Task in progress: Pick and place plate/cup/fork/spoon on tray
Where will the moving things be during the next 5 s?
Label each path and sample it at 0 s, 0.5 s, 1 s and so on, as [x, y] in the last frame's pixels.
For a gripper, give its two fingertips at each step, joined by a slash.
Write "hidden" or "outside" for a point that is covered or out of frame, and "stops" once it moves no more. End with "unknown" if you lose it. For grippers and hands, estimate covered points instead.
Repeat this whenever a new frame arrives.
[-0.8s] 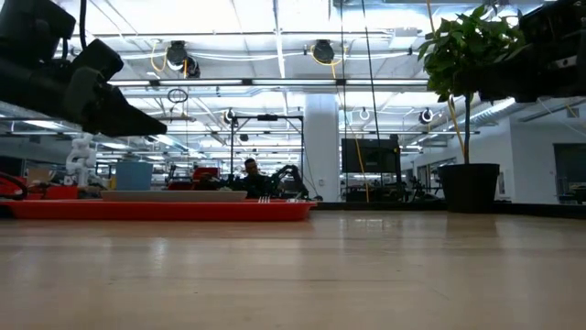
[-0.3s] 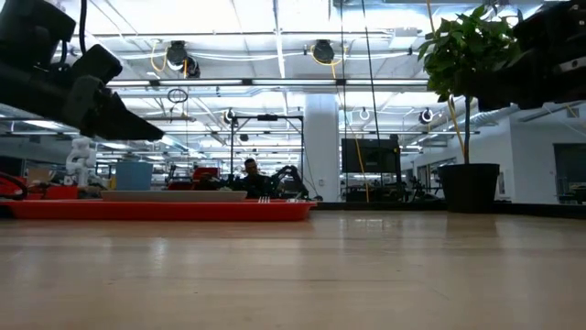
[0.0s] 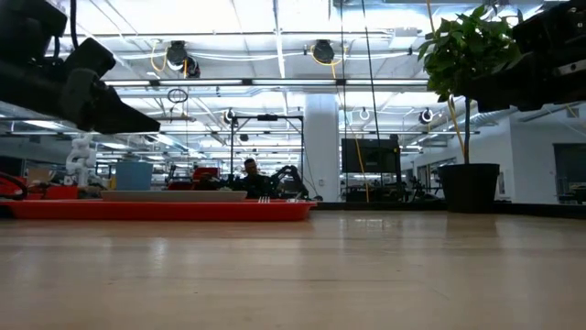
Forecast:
robot's left gripper: [160, 128]/[160, 126] [154, 125]/[153, 123] [153, 102]/[149, 98] [142, 72]/[137, 68] [136, 81]/[135, 80] stops

